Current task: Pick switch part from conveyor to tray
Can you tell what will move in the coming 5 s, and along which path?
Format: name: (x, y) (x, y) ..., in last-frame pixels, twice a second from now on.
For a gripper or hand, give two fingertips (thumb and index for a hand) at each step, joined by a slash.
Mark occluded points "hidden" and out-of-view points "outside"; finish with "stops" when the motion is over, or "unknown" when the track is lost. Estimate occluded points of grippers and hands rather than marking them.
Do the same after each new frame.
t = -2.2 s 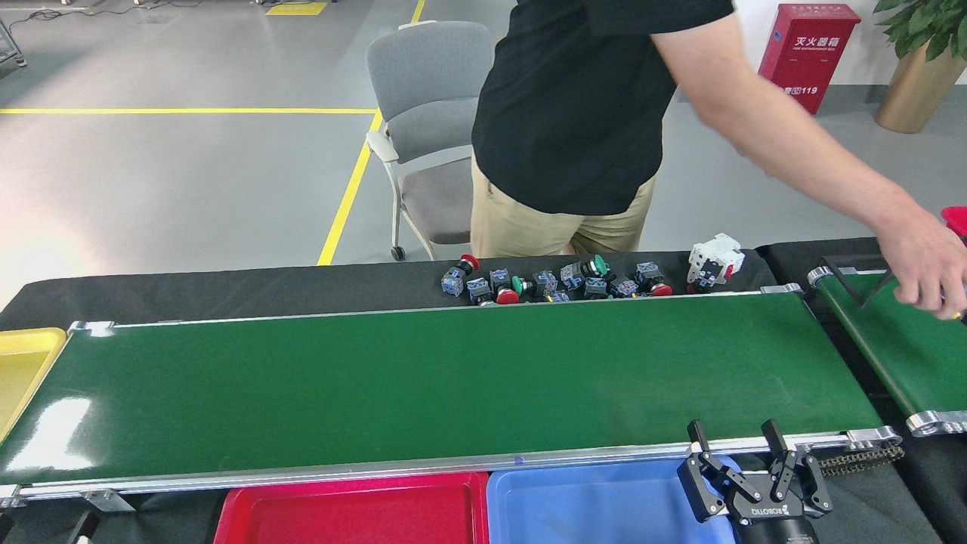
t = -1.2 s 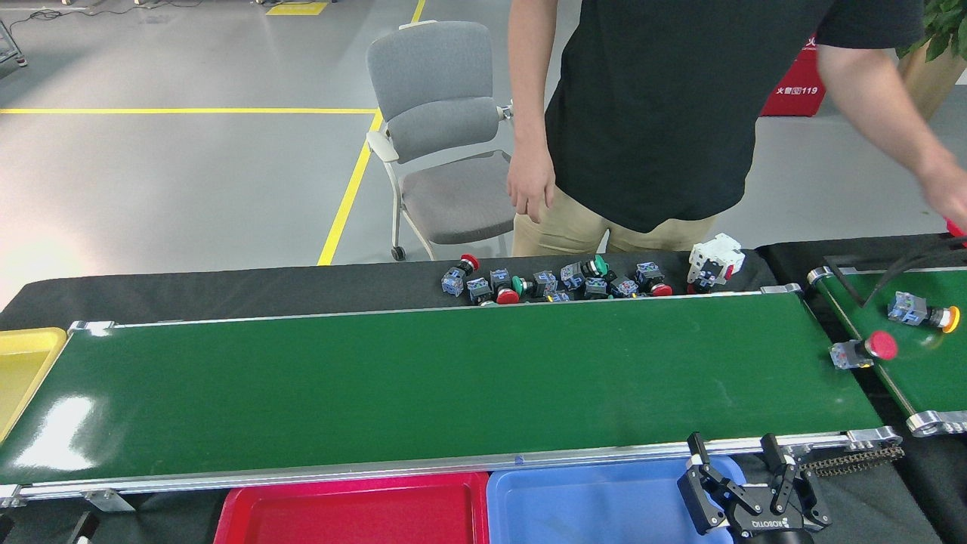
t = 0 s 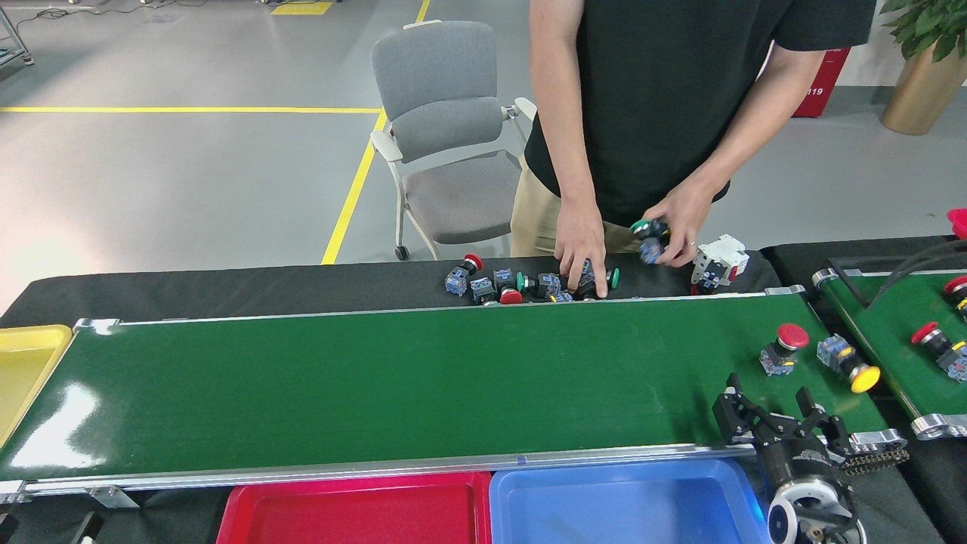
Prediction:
red push-button switch: (783, 351) (758, 354) (754, 351) (596, 380) (461, 503) (432, 505) (428, 506) (432, 506) stops
yellow push-button switch: (848, 363) (808, 361) (784, 361) (753, 366) (724, 366) (696, 367) (659, 367) (634, 370) (606, 370) (540, 416) (436, 522)
red push-button switch: (940, 351) (910, 356) (843, 376) (815, 379) (784, 381) (755, 382) (718, 381) (693, 385) (667, 387) (636, 388) (607, 390)
red push-button switch: (958, 295) (939, 307) (916, 310) (897, 316) (886, 330) (840, 363) (803, 360) (781, 366) (756, 369) (727, 370) (699, 371)
green push-button switch: (650, 239) hidden (964, 307) (947, 322) (924, 328) (903, 331) (851, 353) (845, 384) (819, 387) (789, 388) (760, 390)
red push-button switch: (665, 242) hidden hidden hidden hidden (952, 319) (912, 320) (896, 339) (862, 363) (823, 380) (794, 382)
green push-button switch: (597, 281) (603, 281) (640, 239) (846, 193) hidden hidden hidden hidden (949, 342) (915, 358) (867, 386)
yellow push-button switch: (585, 289) (589, 288) (615, 254) (720, 184) (714, 173) (931, 224) hidden hidden hidden hidden (943, 360)
white circuit breaker: (722, 257) (727, 258) (730, 260) (730, 261) (730, 261) (733, 261) (727, 257) (771, 239) hidden hidden (964, 332)
white circuit breaker: (715, 267) (719, 269) (721, 269) (722, 270) (722, 270) (725, 270) (717, 268) (725, 270) (730, 271) (739, 272) (756, 273)
hand on the left: (583, 280)/(603, 295) (591, 276)/(607, 290) (644, 227)/(633, 250) (737, 170)/(712, 192) (716, 156)/(717, 172) (740, 167)/(765, 174) (639, 211)/(631, 233) (652, 226)/(644, 246) (598, 233)/(581, 244) (560, 263)/(529, 269) (542, 294)/(496, 299)
hand on the right: (647, 218)/(660, 261) outside (878, 190)/(881, 224) (826, 187)/(819, 209) (950, 216)/(964, 238) (921, 212)/(945, 221) (841, 211)/(853, 227) (754, 222)/(786, 257) outside (719, 261)/(749, 288) (738, 261)/(765, 289)
robot's right gripper: (802, 389)/(739, 377) (782, 359)/(748, 353) (744, 351)/(742, 351) (566, 383)/(559, 387) (498, 452)/(449, 498) (657, 345)/(595, 349) (764, 457)/(693, 457) (672, 402)/(609, 404) (605, 367)/(582, 369) (563, 377)/(545, 381) (460, 511)/outside

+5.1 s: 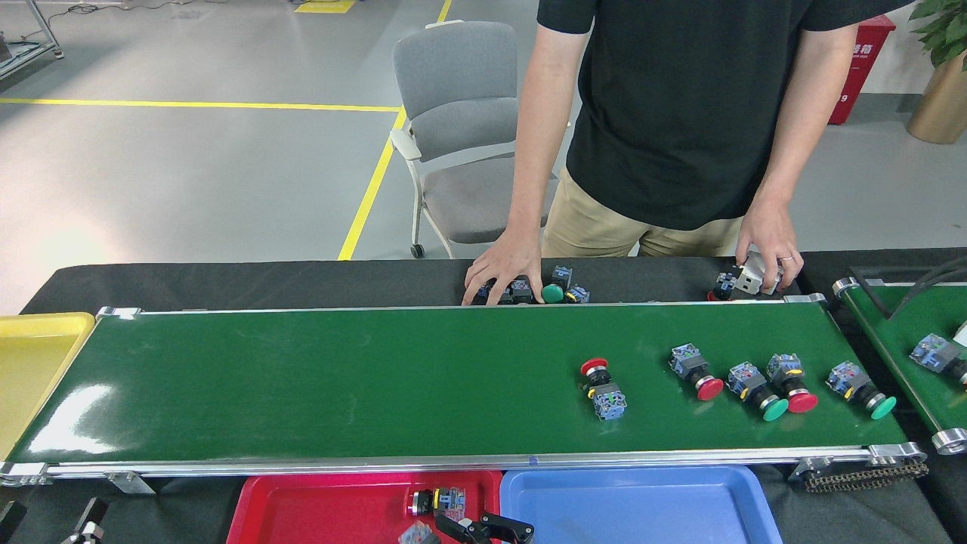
red push-button switch: (603, 390) (567, 390) (533, 390) (507, 391) (476, 391) (445, 392) (411, 393) (374, 394) (335, 393) (326, 395) (323, 397)
red push-button switch: (695, 372) (661, 372) (628, 372) (603, 372) (576, 363) (518, 423) (447, 526) (431, 539) stops
green push-button switch: (755, 390) (721, 391) (686, 390) (663, 389) (644, 380) (615, 379) (580, 378) (544, 378) (506, 379) (482, 380) (457, 381)
red push-button switch: (790, 382) (757, 384) (723, 383) (700, 385) (675, 384) (646, 382) (612, 381) (575, 380) (536, 380) (511, 382) (486, 383)
green push-button switch: (860, 390) (825, 391) (791, 391) (768, 393) (737, 395) (707, 395) (672, 394) (635, 393) (595, 392) (568, 391) (543, 402)
yellow push-button switch: (943, 360) (878, 393) (844, 394) (819, 398) (789, 400) (759, 400) (723, 398) (685, 397) (645, 396) (623, 384) (601, 371)
white circuit breaker: (964, 332) (943, 335) (913, 338) (888, 352) (831, 368) (803, 368) (769, 367) (732, 365) (692, 363) (668, 366) (645, 369)
white circuit breaker: (759, 274) (798, 224) hidden hidden hidden hidden hidden (946, 313) (912, 312) (907, 327) (892, 347)
red push-button switch: (481, 281) (547, 239) hidden hidden hidden (931, 344) (866, 360) (790, 390) (750, 388) (727, 391) (704, 395)
red push-button switch: (521, 289) (550, 219) hidden hidden hidden hidden (926, 345) (857, 343) (762, 337) (741, 341) (719, 344)
green push-button switch: (499, 292) (541, 257) hidden hidden hidden hidden (935, 381) (869, 380) (774, 363) (753, 368) (731, 372)
green push-button switch: (558, 284) (557, 284) (554, 284) (558, 284) (561, 284) (559, 274) (575, 252) (646, 233) (794, 211) (886, 266) (945, 324)
green push-button switch: (576, 295) (575, 295) (572, 295) (578, 295) (580, 294) (578, 282) (584, 253) (635, 225) (772, 198) hidden hidden
red push-button switch: (724, 284) (724, 282) (721, 281) (726, 283) (735, 281) (745, 270) (750, 252) (774, 236) (879, 207) hidden hidden
hand on the left: (539, 299)/(491, 304) (581, 232)/(550, 260) (916, 266)/(930, 284) (770, 228)/(757, 244) (592, 248)/(559, 256) (593, 281)/(551, 291) (597, 247)/(576, 265) (655, 224)/(638, 243) (794, 202)/(784, 226) (875, 241)/(881, 257) (851, 268)/(863, 278)
hand on the right: (740, 261)/(768, 289) (793, 213)/(811, 240) outside outside (746, 247)/(757, 264) (739, 260)/(756, 273) (742, 247)/(760, 264) (765, 235)/(782, 247) (851, 210)/(885, 215) outside outside
robot's left gripper: (27, 510)/(102, 507) (27, 510)/(102, 507) (26, 510)/(101, 507) (27, 510)/(102, 507) (39, 505)/(112, 504) (121, 456)/(190, 468) (275, 404)/(336, 420) (308, 410)/(368, 423) (304, 396)/(362, 404) (327, 388)/(334, 389) (302, 460)/(346, 491)
robot's right gripper: (459, 513)/outside (606, 397)/(545, 409) (724, 469)/(655, 472) (639, 374)/(578, 375) (588, 358)/(581, 359) (524, 409)/(513, 414) (488, 480)/(437, 528) (646, 378)/(584, 381) (692, 453)/(625, 458) (606, 392)/(546, 399) (543, 379)/(542, 379)

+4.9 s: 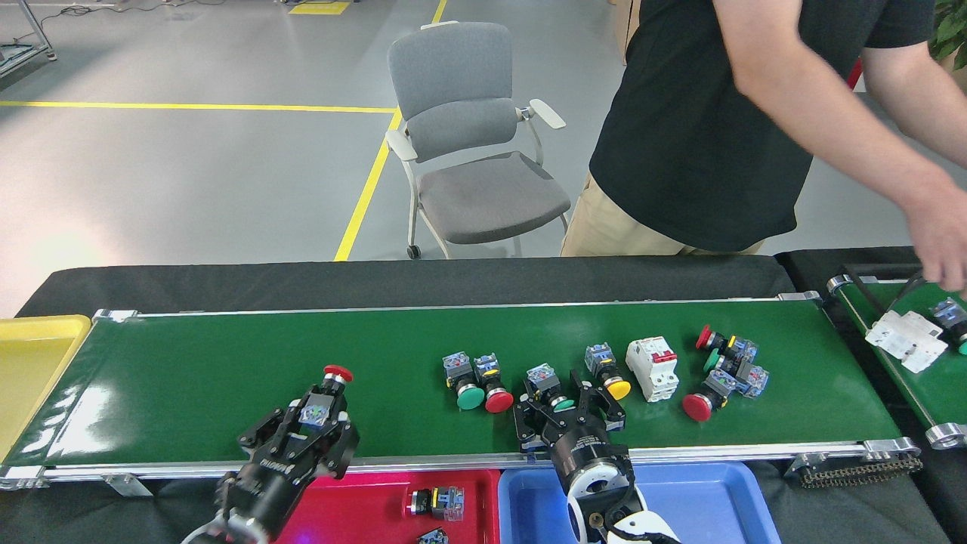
green push-button switch: (464, 381) (435, 381) (401, 382) (363, 386) (329, 387) (303, 385) (277, 382) (256, 375) (276, 406) (319, 511) (325, 506)
red push-button switch: (493, 382) (465, 384) (430, 385) (392, 388) (359, 390) (334, 388) (306, 385) (282, 376) (301, 414) hidden hidden
green push-button switch: (548, 390) (525, 436) hidden hidden (448, 542) (451, 542) (452, 541) (452, 541) (450, 542) hidden hidden
yellow push-button switch: (607, 370) (581, 373) (547, 375) (511, 376) (477, 376) (453, 376) (423, 376) (392, 376) (360, 378) (330, 379) (302, 381)
white circuit breaker: (651, 369) (625, 370) (593, 372) (555, 372) (521, 372) (498, 370) (474, 363) (442, 363) (412, 364) (383, 366) (355, 367)
white circuit breaker: (907, 340) (847, 366) (816, 369) (779, 366) (744, 365) (721, 367) (692, 369) (660, 369) (629, 370) (602, 372) (572, 373)
red push-button switch: (710, 394) (684, 397) (649, 399) (611, 399) (576, 399) (553, 396) (541, 383) (525, 379) (493, 484) (457, 513) (458, 520)
red push-button switch: (725, 343) (702, 346) (671, 348) (635, 348) (602, 348) (580, 345) (556, 331) (528, 326) (501, 325) (475, 326) (448, 326)
green push-button switch: (737, 372) (713, 375) (679, 376) (641, 376) (607, 376) (585, 373) (564, 356) (534, 355) (505, 357) (477, 358) (450, 360)
green push-button switch: (952, 322) (923, 332) (890, 335) (843, 348) (807, 350) (784, 354) (757, 355) (726, 356) (697, 357) (671, 358) (643, 360)
green push-button switch: hidden hidden hidden (946, 316) (921, 320) (912, 332) (898, 343) (844, 360) (812, 363) (786, 366) (759, 367)
red push-button switch: hidden hidden hidden hidden (960, 363) (944, 372) (910, 384) (870, 414) (839, 422) (811, 425) (781, 426)
green push-button switch: hidden hidden (704, 295) (740, 233) hidden (961, 319) (938, 321) (905, 322) (858, 348) (833, 367) (806, 370)
hand on the left: (932, 278)/(953, 289) (612, 238)/(597, 248) (676, 263)/(671, 284) (634, 252)/(624, 263) (619, 250)/(609, 259) (625, 251)/(614, 260) (627, 251)/(615, 260) (630, 252)/(618, 261) stops
hand on the right: outside (789, 234)/(795, 243) (748, 242)/(764, 254) (753, 218)/(757, 238) (952, 206)/(965, 213) (916, 207)/(953, 213) (854, 266)/(893, 272) (854, 269)/(894, 273) (854, 269)/(895, 274) (858, 269)/(899, 275) (861, 272)/(902, 276)
robot's left gripper: (329, 401)/(340, 404) (254, 523)/outside (162, 515)/(226, 527) (233, 447)/(297, 462) (276, 418)/(339, 428) (280, 404)/(341, 410) (262, 397)/(321, 398) (265, 376)/(289, 373) (295, 415)/(311, 420) (278, 505)/(332, 542) (150, 482)/(220, 486)
robot's right gripper: (552, 377)/(551, 377) (511, 439)/(509, 440) (485, 504)/outside (639, 396)/(574, 403) (640, 445)/(574, 456) (577, 390)/(516, 401) (539, 367)/(536, 367) (528, 371)/(525, 372) (508, 471)/(477, 497) (494, 488)/(446, 542) (657, 401)/(594, 409)

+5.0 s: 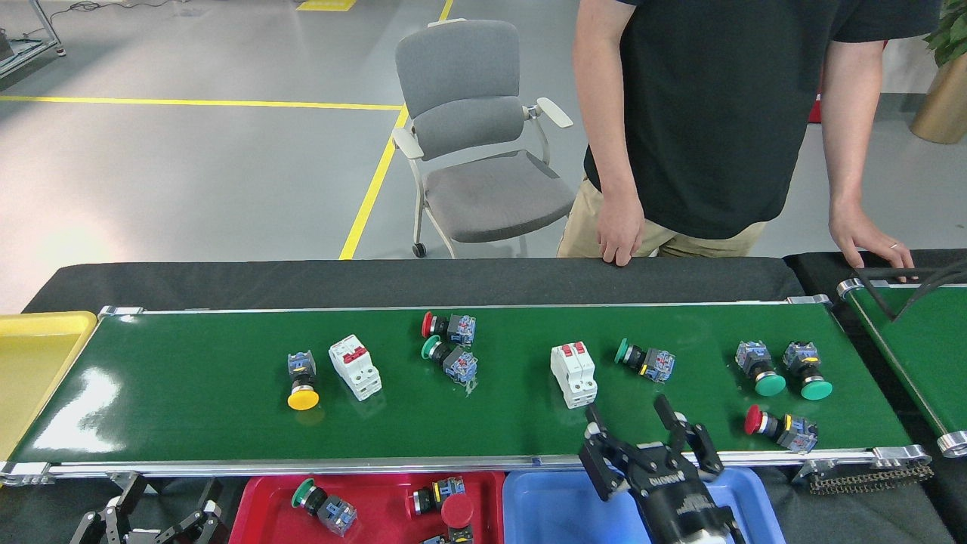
yellow push-button switch: (302, 381) (264, 382) (241, 379) (233, 399) (261, 485) hidden hidden hidden hidden hidden hidden
white circuit breaker: (355, 367) (317, 368) (293, 367) (270, 363) (245, 363) (212, 364) (180, 365) (153, 362) (145, 348) (224, 359) (313, 398)
white circuit breaker: (573, 373) (536, 373) (510, 372) (490, 375) (549, 419) (703, 509) (726, 539) (731, 535) (731, 533) (733, 535) (739, 536)
red push-button switch: (449, 326) (413, 328) (390, 328) (364, 327) (335, 328) (306, 330) (277, 331) (249, 329) (223, 328) (222, 321) (215, 317)
green push-button switch: (450, 360) (414, 360) (389, 360) (360, 360) (330, 360) (300, 361) (269, 362) (238, 360) (211, 355) (211, 351) (202, 351)
green push-button switch: (644, 360) (607, 358) (582, 358) (552, 358) (524, 360) (495, 361) (462, 362) (432, 361) (401, 362) (379, 361) (356, 359)
green push-button switch: (760, 367) (722, 365) (695, 367) (666, 367) (639, 368) (608, 369) (576, 370) (545, 370) (512, 369) (488, 369) (463, 370)
red push-button switch: (781, 426) (741, 422) (712, 426) (679, 426) (649, 428) (615, 431) (579, 431) (544, 430) (508, 429) (484, 431) (471, 455)
green push-button switch: (807, 370) (769, 366) (744, 369) (714, 369) (686, 371) (656, 372) (624, 372) (592, 371) (559, 371) (540, 372) (524, 372)
robot's left gripper: (150, 482)/(220, 486) (200, 415)/(265, 420) (226, 385)/(284, 385) (240, 383)/(244, 383) (245, 497)/(300, 535) (167, 467)/(234, 474) (123, 423)/(190, 422) (148, 387)/(211, 383) (151, 355)/(163, 353) (224, 346)/(228, 346) (319, 424)/(324, 426)
robot's right gripper: (655, 400)/(593, 407) (670, 441)/(603, 450) (543, 371)/(490, 387) (487, 369)/(486, 370) (545, 417)/(541, 419) (764, 495)/(721, 537) (762, 457)/(717, 480) (680, 401)/(620, 408) (640, 404)/(578, 411) (572, 362)/(517, 373) (557, 371)/(516, 380)

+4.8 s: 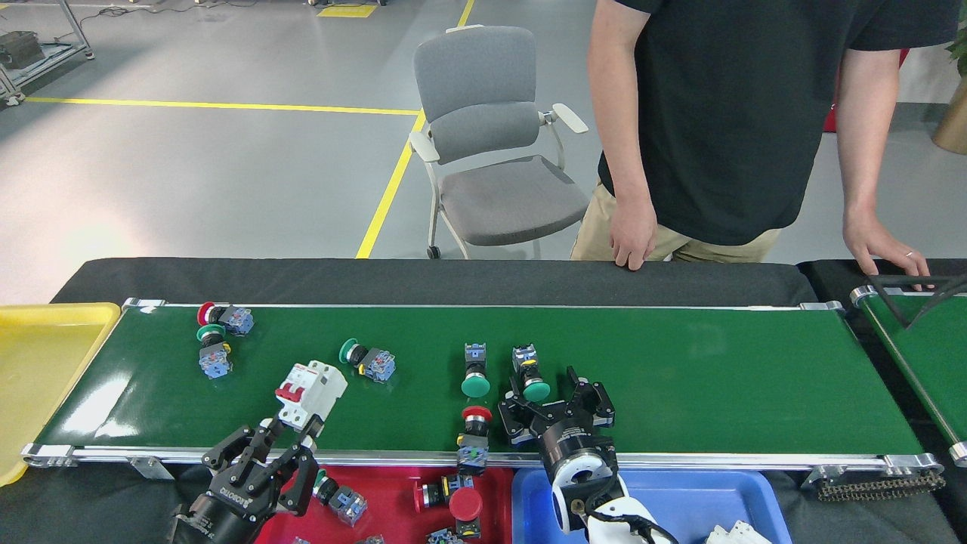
green push-button switch: (337, 497) (336, 498) (334, 500) (332, 500) (332, 500) (332, 500) (330, 502) (329, 503) (329, 503) (326, 504) (319, 507)
white circuit breaker: (310, 396) (318, 401) (321, 401) (319, 397) (328, 396) (390, 418) (494, 477) (566, 518) (567, 518) (563, 517) (555, 515)
white circuit breaker: (739, 536) (739, 536) (739, 536) (739, 536) (739, 536) hidden hidden (734, 535) (733, 536) (727, 536) (712, 535)
red push-button switch: (225, 317) (200, 316) (171, 317) (140, 317) (113, 319) (78, 333) (63, 339) (55, 342) (57, 342) (51, 345) (41, 350)
green push-button switch: (213, 351) (187, 351) (156, 351) (123, 352) (95, 354) (59, 366) (35, 380) (21, 389) (24, 387) (18, 391) (9, 396)
green push-button switch: (367, 360) (340, 359) (308, 358) (274, 360) (247, 360) (216, 360) (179, 363) (145, 365) (118, 364) (87, 367) (44, 377)
green push-button switch: (474, 370) (446, 369) (415, 370) (380, 370) (352, 370) (319, 371) (281, 373) (247, 374) (219, 372) (186, 375) (149, 377)
red push-button switch: (474, 437) (466, 480) (461, 501) (459, 502) (459, 503) (457, 514) (455, 515) (454, 515) (455, 515) (451, 515) (445, 515)
green push-button switch: (530, 373) (516, 370) (528, 386) (555, 457) (458, 529) (409, 511) (405, 512) (404, 512) (405, 512) (402, 512) (395, 512)
hand on the left: (650, 255)/(635, 269) (650, 255)/(635, 269) (648, 255)/(633, 268) (647, 255)/(632, 267) (647, 255)/(632, 267) (649, 255)/(634, 267) (643, 254)/(628, 267) (641, 254)/(626, 266) (643, 254)/(628, 267) (638, 254)/(624, 266) (629, 252)/(614, 264)
hand on the right: (875, 275)/(917, 284) (876, 275)/(918, 284) (874, 274)/(916, 283) (872, 274)/(914, 283) (872, 274)/(915, 283) (874, 275)/(916, 284) (867, 272)/(909, 280) (864, 270)/(906, 279) (868, 272)/(909, 280) (862, 271)/(903, 277) (849, 265)/(888, 271)
robot's left gripper: (302, 409)/(306, 411) (316, 423)/(321, 426) (315, 418)/(320, 420) (315, 416)/(320, 419) (316, 413)/(321, 416) (402, 432)/(407, 437) (498, 469)/(551, 526) (280, 425)/(340, 442) (113, 459)/(182, 462) (140, 396)/(202, 400) (134, 372)/(187, 367)
robot's right gripper: (572, 373)/(519, 383) (531, 369)/(515, 374) (525, 366)/(523, 366) (569, 462)/(565, 465) (516, 486)/outside (701, 400)/(643, 416) (861, 430)/(793, 423) (862, 431)/(793, 424) (753, 414)/(686, 408) (760, 403)/(692, 399) (743, 392)/(676, 390)

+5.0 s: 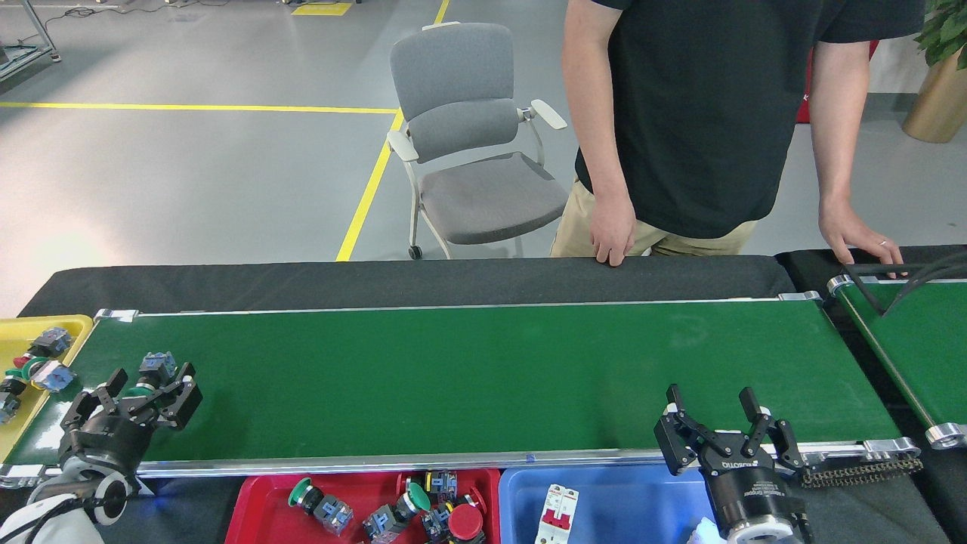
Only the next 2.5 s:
green push-button switch: (48, 373) (6, 414) stops
green push-button switch: (151, 378) (129, 374) (184, 445) hidden hidden hidden
hand on the right: (851, 266)/(890, 272) (833, 258)/(875, 265) (841, 261)/(881, 269) (846, 265)/(887, 270) (848, 266)/(888, 270) (839, 256)/(870, 262)
robot's left gripper: (130, 375)/(189, 369) (136, 371)/(142, 370) (193, 442)/(210, 450) (202, 502)/outside (70, 509)/(138, 515) (31, 512)/(104, 513)
robot's right gripper: (744, 392)/(677, 390) (747, 405)/(681, 403) (749, 407)/(682, 407) (758, 418)/(690, 418) (759, 438)/(690, 438) (778, 446)/(709, 443)

